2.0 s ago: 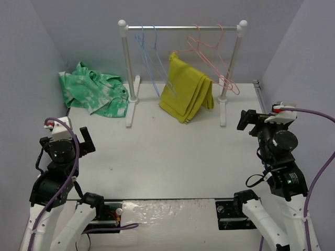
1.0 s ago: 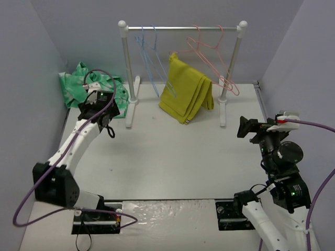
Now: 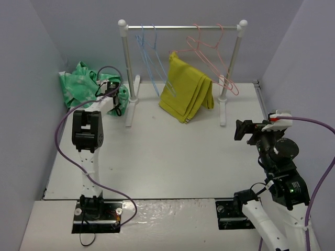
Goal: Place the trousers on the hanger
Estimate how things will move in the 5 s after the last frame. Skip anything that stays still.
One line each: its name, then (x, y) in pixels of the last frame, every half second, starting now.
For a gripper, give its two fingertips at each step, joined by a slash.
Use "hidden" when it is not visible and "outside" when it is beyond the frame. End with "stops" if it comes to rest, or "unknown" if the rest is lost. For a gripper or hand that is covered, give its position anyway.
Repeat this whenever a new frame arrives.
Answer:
green tie-dye trousers: (95, 92) (90, 93) (113, 124) (126, 142) (127, 143) (127, 143) (131, 143) (179, 144) (192, 146) stops
robot's left gripper: (112, 108)/(113, 108) (102, 95)/(102, 95) (135, 108)/(135, 108) (134, 138)/(150, 139) (114, 142)/(132, 141) (108, 144)/(126, 144) (107, 144)/(124, 144) (101, 140)/(119, 139) (103, 144)/(122, 143) (106, 148)/(119, 141) (119, 140)/(128, 132)
robot's right gripper: (237, 119)/(260, 119) (237, 118)/(260, 118) (236, 115)/(259, 113) (205, 122)/(223, 118) (175, 149)/(192, 148) (179, 151)/(196, 153) (188, 148)/(188, 148) (244, 121)/(244, 121) (238, 121)/(250, 126) (225, 124)/(238, 129) (220, 131)/(233, 135)

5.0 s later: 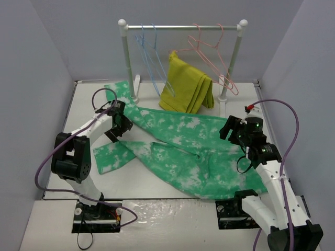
green tie-dye trousers: (192, 146) (192, 146) (190, 144) (188, 146) (186, 151) (185, 154) (185, 154) (185, 153) (188, 150) (184, 151) (180, 154)
robot's left gripper: (119, 139)/(128, 131) (121, 144)/(127, 137) (124, 125)/(124, 125) (106, 153)/(106, 153) (98, 168)/(100, 166) (102, 144)/(115, 139) (123, 146)/(135, 149) (125, 150)/(128, 151) (129, 108)/(129, 108) (84, 151)/(85, 151) (62, 161)/(72, 151)
robot's right gripper: (220, 131)/(233, 135) (217, 133)/(231, 136) (218, 133)/(232, 136) (218, 135)/(231, 137) (217, 135)/(231, 138) (216, 135)/(230, 138) stops

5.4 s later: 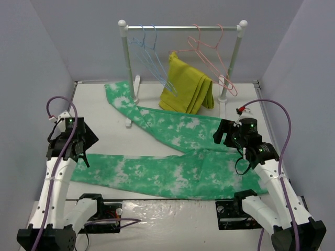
robot's left gripper: (81, 147)/(92, 140) (119, 106)/(129, 101) (128, 103)/(136, 99) (129, 108)/(136, 105) (130, 109)/(134, 107) (129, 106)/(133, 105) (131, 109)/(137, 107) (132, 109)/(133, 109) (110, 123)/(110, 123) (125, 106)/(130, 103) (130, 110)/(135, 109)

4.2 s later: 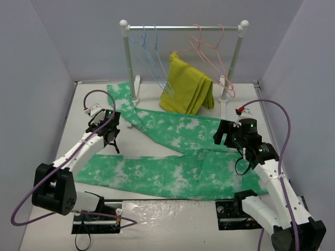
green tie-dye trousers: (176, 156) (176, 156) (176, 156) (174, 158) (172, 159) stops
robot's left gripper: (109, 132)/(111, 131) (130, 105)/(134, 103) (131, 111)/(133, 110) (125, 119)/(125, 119) (111, 153)/(112, 152) (112, 118)/(119, 115) (123, 118)/(129, 118) (121, 120)/(127, 121) (120, 122)/(124, 122) (122, 122)/(122, 122) (83, 133)/(84, 133)

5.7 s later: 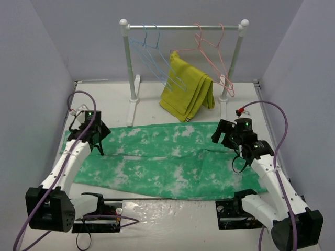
robot's left gripper: (99, 137)/(103, 133) (106, 154)/(111, 150) (111, 147)/(115, 143) (111, 140)/(116, 135) (114, 170)/(121, 163) (106, 161)/(112, 155) (90, 150)/(96, 143) (83, 128)/(88, 121) (81, 126)/(85, 119) (83, 134)/(87, 127) (84, 132)/(84, 131)
robot's right gripper: (213, 137)/(227, 142) (222, 150)/(235, 162) (231, 139)/(241, 152) (236, 123)/(247, 136) (232, 139)/(244, 152) (231, 138)/(243, 151) (232, 134)/(243, 147) (238, 121)/(248, 134) (237, 123)/(249, 136) (236, 125)/(247, 138) (236, 125)/(247, 138)

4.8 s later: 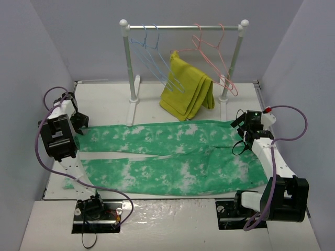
green tie-dye trousers: (172, 158) (172, 158) (173, 158) (173, 158) (173, 158) (180, 143) (180, 142) (181, 146) (183, 149) (187, 150) (187, 150)
robot's left gripper: (83, 133)/(86, 128) (85, 131)/(85, 131) (84, 127)/(84, 127) (83, 126)/(83, 126) (83, 125)/(83, 125) (78, 91)/(78, 91) (77, 83)/(77, 83) (98, 132)/(98, 132) (92, 146)/(92, 146) (86, 165)/(96, 154) (107, 156)/(119, 148)
robot's right gripper: (236, 125)/(247, 138) (240, 122)/(251, 136) (249, 113)/(258, 126) (245, 115)/(253, 126) (244, 120)/(247, 124) (253, 108)/(253, 108) (275, 96)/(275, 96) (272, 121)/(272, 121) (276, 126)/(276, 126) (267, 123)/(271, 128) (221, 139)/(227, 142)

